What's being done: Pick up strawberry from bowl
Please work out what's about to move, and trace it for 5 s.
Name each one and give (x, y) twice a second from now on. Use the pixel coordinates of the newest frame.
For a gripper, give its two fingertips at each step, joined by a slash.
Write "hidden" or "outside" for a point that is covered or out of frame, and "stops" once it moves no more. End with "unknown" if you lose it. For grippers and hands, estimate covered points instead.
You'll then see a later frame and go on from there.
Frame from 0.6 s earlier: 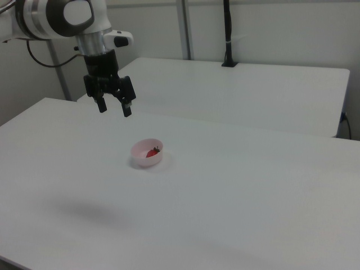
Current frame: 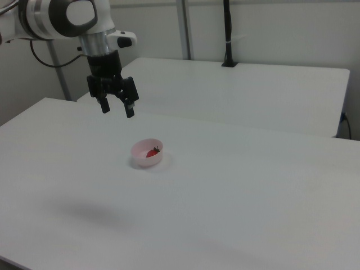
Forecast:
red strawberry: (152, 154) (152, 154) (152, 154) (152, 154) (152, 154) (152, 154) (154, 154) (154, 154) (152, 154) (159, 153) (171, 152)
gripper: (131, 116)/(109, 112) (138, 119)/(116, 115) (145, 125)/(124, 120) (152, 136)/(134, 130) (153, 148)/(141, 144) (156, 152)/(143, 147) (161, 152)/(144, 147) (162, 154)/(146, 149) (161, 160)/(147, 156) (159, 156)/(150, 154) (159, 145)/(149, 143)

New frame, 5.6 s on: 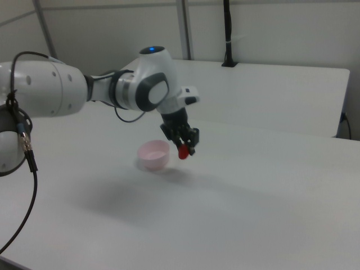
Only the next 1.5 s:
red strawberry: (184, 151) (198, 163) (211, 175) (213, 177)
gripper: (192, 153)/(182, 150) (217, 174)/(206, 171) (226, 174)/(206, 168) (191, 140)/(169, 137)

